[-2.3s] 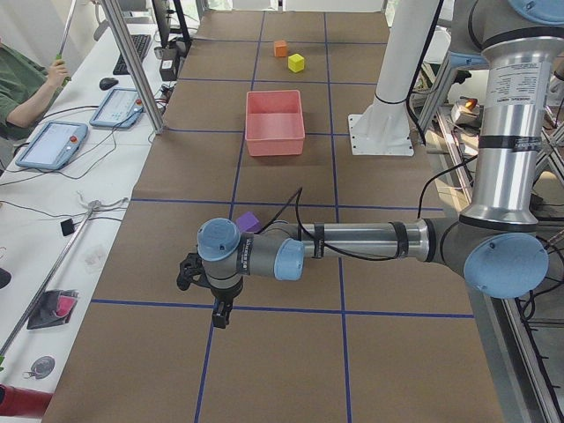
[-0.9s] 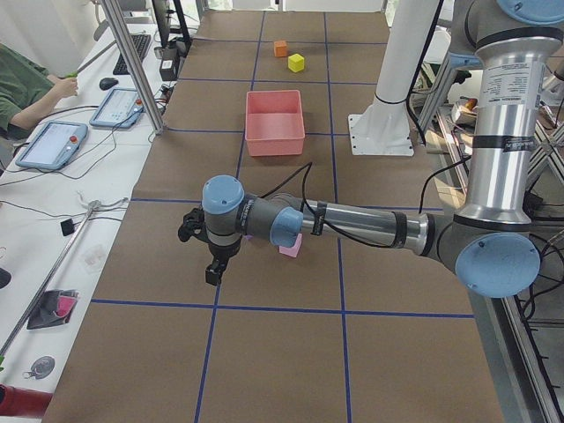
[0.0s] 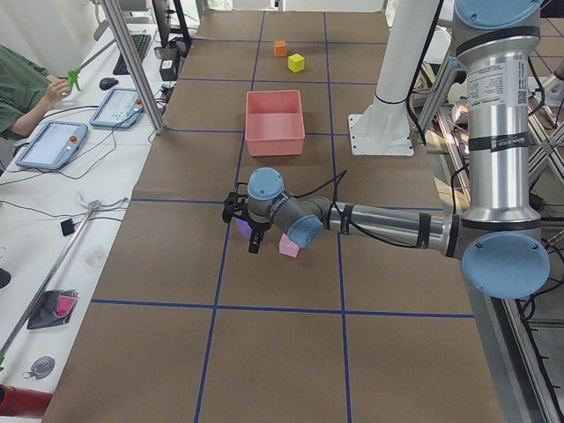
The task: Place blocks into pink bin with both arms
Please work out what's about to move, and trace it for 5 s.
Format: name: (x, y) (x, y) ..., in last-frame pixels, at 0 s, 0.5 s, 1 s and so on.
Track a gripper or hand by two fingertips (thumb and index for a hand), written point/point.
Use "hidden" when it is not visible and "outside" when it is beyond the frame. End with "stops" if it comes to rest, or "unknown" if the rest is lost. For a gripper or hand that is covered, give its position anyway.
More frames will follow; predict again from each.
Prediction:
pink block: (290, 243) (290, 243) (290, 243) (290, 243) (290, 242) (290, 240) (287, 229) (279, 199) (271, 169) (267, 147) (270, 140)
hand on the left: (64, 81)/(70, 86) (58, 87)/(64, 91) (55, 91)/(60, 93) outside outside outside (51, 80)/(60, 85) stops
hand on the right: (55, 79)/(60, 82) (55, 83)/(62, 84) (41, 72)/(44, 70) (19, 53)/(14, 48) (32, 63)/(31, 62) (44, 74)/(47, 77) (53, 81)/(58, 86) stops
robot's left gripper: (255, 249)/(262, 224) (267, 249)/(275, 226) (275, 248)/(282, 226) (281, 248)/(288, 226) (286, 249)/(293, 228) (291, 255)/(297, 235) (293, 234)/(297, 221) (286, 205)/(288, 191) (276, 177)/(278, 164) (272, 145)/(272, 133) (278, 136)/(277, 124)
robot's right gripper: (278, 7)/(279, 1) (278, 7)/(279, 2) (278, 8)/(279, 2) (278, 8)/(279, 2) (278, 8)/(279, 2) (277, 8)/(279, 2) (274, 8)/(275, 2) (269, 19)/(267, 14) (276, 39)/(269, 34) (289, 51)/(280, 47) (294, 57)/(285, 52)

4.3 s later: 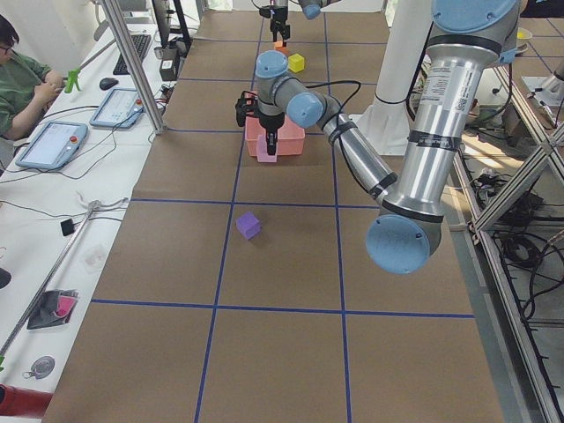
pink block: (266, 150) (269, 143) (271, 136) (273, 131) (274, 131) (277, 123) (280, 112) (283, 99) (284, 103) (284, 107) (285, 110)
yellow block: (296, 63) (296, 63) (296, 63) (296, 63) (296, 63) hidden hidden hidden hidden hidden (279, 54)
robot's left gripper: (272, 154)/(272, 142) (276, 138)/(276, 126) (278, 136)/(277, 124) (278, 136)/(278, 125) (278, 137)/(278, 125) (278, 135)/(278, 124) (288, 115)/(287, 104) (286, 100)/(284, 90) (281, 96)/(278, 80) (271, 107)/(272, 91) (255, 150)/(259, 133)
robot's right gripper: (285, 47)/(276, 43) (292, 56)/(283, 50) (297, 61)/(288, 55) (298, 63)/(290, 57) (299, 64)/(291, 58) (298, 64)/(293, 60) (293, 54)/(288, 50) (285, 44)/(281, 41) (280, 36)/(276, 34) (269, 34)/(267, 33) (273, 56)/(273, 53)

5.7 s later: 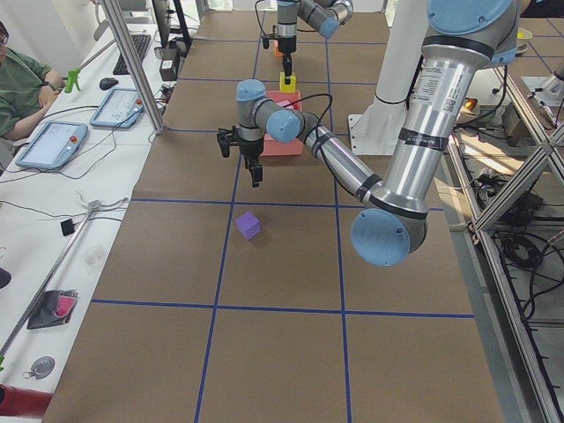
purple block: (248, 225) (248, 225) (248, 225) (248, 225) (248, 225) (248, 225) (248, 225) (248, 225) (246, 211) (242, 182) (238, 152)
yellow block: (287, 82) (284, 93) (280, 104) (278, 113) (278, 121) (277, 127) (276, 129) stops
hand on the right: (53, 82)/(60, 87) (35, 68)/(38, 70) (18, 54)/(15, 52) (5, 41)/(0, 35) (5, 27)/(0, 20) (6, 22)/(1, 13) (9, 27)/(3, 18) (12, 32)/(5, 23) (12, 36)/(5, 28) (8, 40)/(3, 32) (4, 43)/(1, 37)
robot's left gripper: (255, 186)/(249, 169) (248, 199)/(238, 182) (243, 207)/(233, 190) (239, 221)/(230, 204) (243, 227)/(233, 210) (247, 225)/(236, 209) (249, 227)/(238, 211) (254, 230)/(243, 214) (252, 228)/(245, 217) (246, 217)/(240, 206) (239, 168)/(235, 158)
robot's right gripper: (288, 85)/(286, 80) (289, 102)/(288, 96) (283, 109)/(281, 102) (277, 116)/(276, 109) (277, 117)/(276, 110) (278, 117)/(276, 107) (277, 116)/(275, 105) (277, 112)/(275, 102) (271, 93)/(270, 84) (260, 54)/(258, 45) (269, 38)/(265, 29)

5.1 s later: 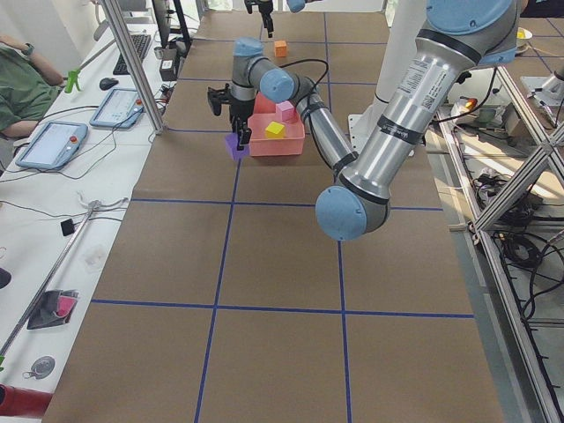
purple block: (237, 145) (251, 122) (261, 108) (265, 108) (268, 109) (273, 114) (279, 122) (286, 129) (288, 132) stops
robot's left gripper: (240, 151)/(236, 140) (258, 116)/(252, 106) (265, 112)/(260, 103) (268, 112)/(263, 103) (271, 113)/(266, 104) (275, 114)/(270, 105) (277, 114)/(272, 105) (277, 111)/(270, 98) (275, 107)/(268, 94) (265, 116)/(261, 102) (253, 144)/(254, 129)
robot's right gripper: (271, 38)/(267, 29) (270, 41)/(266, 32) (272, 43)/(269, 34) (276, 45)/(273, 37) (279, 49)/(275, 41) (280, 50)/(276, 43) (283, 51)/(279, 43) (284, 51)/(281, 44) (278, 44)/(276, 39) (263, 33)/(261, 28) (262, 62)/(263, 57)

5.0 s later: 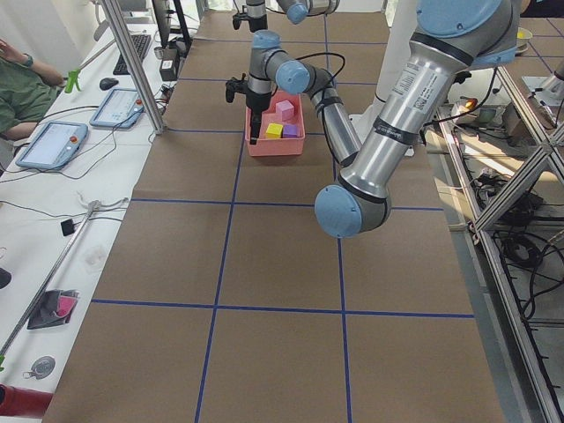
robot's left gripper: (253, 143)/(254, 129) (244, 166)/(248, 149) (243, 170)/(247, 153) (242, 171)/(246, 154) (233, 180)/(240, 161) (217, 210)/(227, 188) (207, 268)/(224, 242) (222, 313)/(237, 284) (234, 310)/(240, 279) (237, 309)/(243, 277) (242, 313)/(247, 281)
robot's right gripper: (262, 61)/(263, 55) (279, 93)/(281, 87) (288, 104)/(289, 97) (285, 104)/(287, 93) (267, 70)/(268, 59) (266, 31)/(264, 21) (272, 11)/(271, 3) (274, 15)/(272, 7) (274, 12)/(273, 6) (275, 8)/(275, 2) (278, 6)/(278, 0)

